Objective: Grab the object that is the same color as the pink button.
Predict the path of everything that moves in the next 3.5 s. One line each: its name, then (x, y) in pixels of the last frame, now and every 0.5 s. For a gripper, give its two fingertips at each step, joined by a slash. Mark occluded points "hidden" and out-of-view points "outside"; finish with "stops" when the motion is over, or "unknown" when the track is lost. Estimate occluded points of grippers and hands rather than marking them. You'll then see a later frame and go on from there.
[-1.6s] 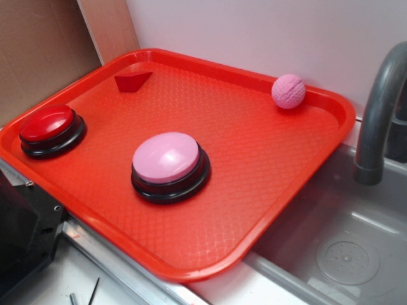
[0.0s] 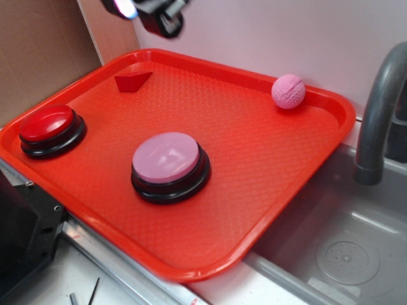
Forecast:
pink dimpled ball: (288, 91) (288, 91) hidden hidden hidden hidden (254, 85) (183, 63)
black robot gripper: (121, 17)/(156, 33) (188, 58)/(225, 76) (232, 80)/(271, 100) (243, 87)/(280, 107) (249, 92)/(283, 109) (255, 98)/(286, 112) (230, 92)/(259, 104) (161, 68)/(188, 81)

